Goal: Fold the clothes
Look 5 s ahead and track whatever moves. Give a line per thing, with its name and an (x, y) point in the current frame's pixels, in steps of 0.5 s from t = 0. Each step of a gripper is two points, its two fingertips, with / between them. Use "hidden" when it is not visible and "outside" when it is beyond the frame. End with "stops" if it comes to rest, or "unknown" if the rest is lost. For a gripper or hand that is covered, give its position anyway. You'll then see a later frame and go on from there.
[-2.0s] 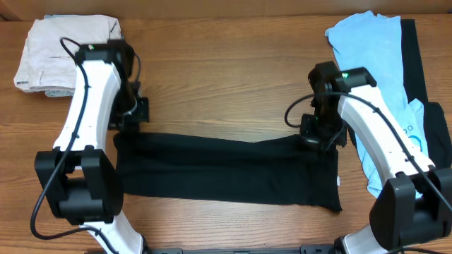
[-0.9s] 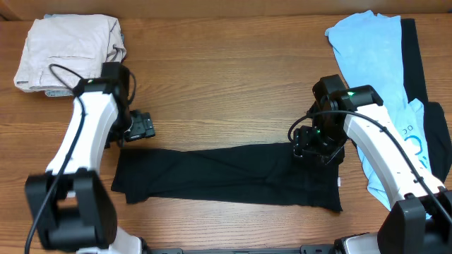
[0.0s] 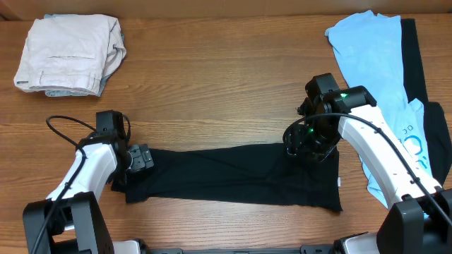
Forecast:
black garment with white tag: (232, 176) (230, 176) (214, 166) (229, 168) (235, 168) (237, 170) (237, 170) (237, 170) (258, 162) (285, 151) (281, 155)
robot's left gripper: (115, 174)/(145, 163) (131, 169)/(131, 168) (109, 130)/(110, 130) (173, 130)/(173, 130) (211, 143)/(211, 143) (209, 143)/(240, 146) (211, 105)/(243, 114) (199, 102)/(232, 113) (189, 100)/(222, 111) (127, 101)/(164, 102) (111, 102)/(148, 101)
robot's right gripper: (286, 154)/(309, 156) (283, 142)/(303, 144) (292, 134)/(313, 138) (297, 129)/(318, 134) (297, 127)/(317, 132) (298, 133)/(318, 138) (293, 164)/(313, 173) (289, 175)/(302, 184) (296, 178)/(296, 178) (337, 138)/(337, 138) (281, 133)/(281, 133)

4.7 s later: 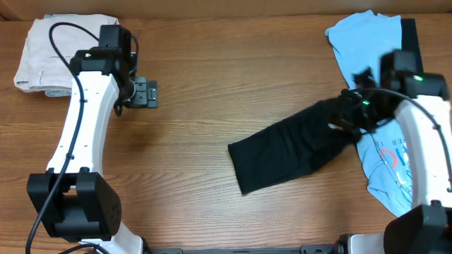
black garment with white tag: (295, 147) (272, 160) (254, 170) (254, 168) (254, 167) (251, 159) (252, 157) (252, 157) (252, 157) (246, 155) (234, 149)
robot's left gripper: (113, 103)/(150, 102) (111, 102)/(148, 101) (111, 101)/(148, 99) (115, 101)/(152, 99) (116, 98)/(152, 96) (126, 107)/(162, 104) (140, 113)/(176, 112) (199, 148)/(232, 151) (205, 146)/(237, 154) (210, 150)/(236, 163) (184, 131)/(213, 143)
robot's right gripper: (327, 120)/(327, 120) (262, 153)/(262, 153) (229, 178)/(244, 174) (239, 142)/(251, 140) (254, 153)/(255, 153) (241, 149)/(251, 144) (237, 98)/(270, 89) (308, 68)/(344, 78) (314, 70)/(350, 81) (318, 76)/(355, 86) (319, 76)/(356, 86)

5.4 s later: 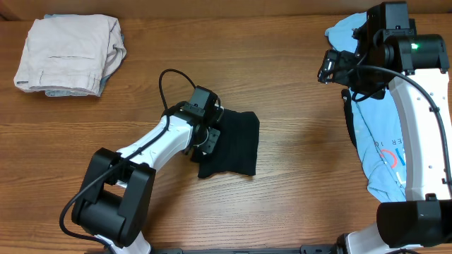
black garment with white tag: (227, 143) (226, 142) (183, 82) (123, 42) (73, 16) (68, 41) (70, 44) (71, 46) (72, 48) stops
robot's left gripper: (200, 138)/(210, 143) (204, 140)/(205, 140) (180, 79)/(181, 79) (85, 22)/(86, 22) (63, 15)/(63, 15) (57, 81)/(69, 60) (71, 81)/(89, 60) (27, 25)/(69, 20) (60, 61)/(93, 58) (54, 61)/(88, 57) outside
robot's right gripper: (319, 76)/(356, 86) (319, 76)/(356, 86) (319, 76)/(356, 86) (319, 76)/(356, 86) (319, 76)/(356, 86) (319, 75)/(356, 85) (319, 74)/(356, 84) (319, 72)/(356, 82) (319, 72)/(356, 82) (320, 71)/(357, 81) (382, 30)/(439, 40)

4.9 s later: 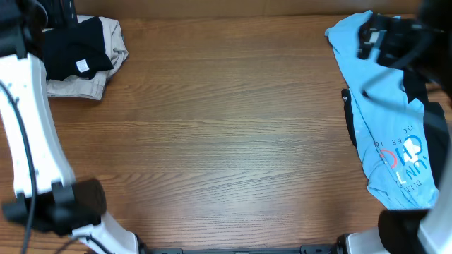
robot's right gripper: (361, 33)/(411, 43) outside (449, 81)/outside (440, 6)/outside (376, 63)/(429, 61) (338, 115)/(380, 110) (336, 131)/(375, 128) (329, 138)/(366, 136) (324, 143)/(360, 142) stops

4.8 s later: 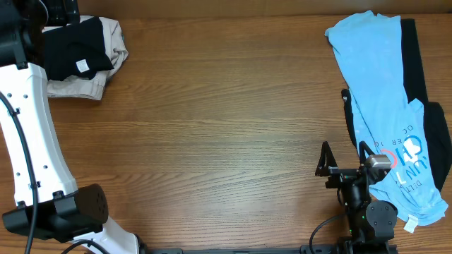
robot's left gripper: outside (23, 19)/(74, 18) (59, 121)/(106, 118) (82, 170)/(126, 167) (95, 147)/(138, 145) (103, 149)/(144, 146) (106, 152)/(145, 148) stops

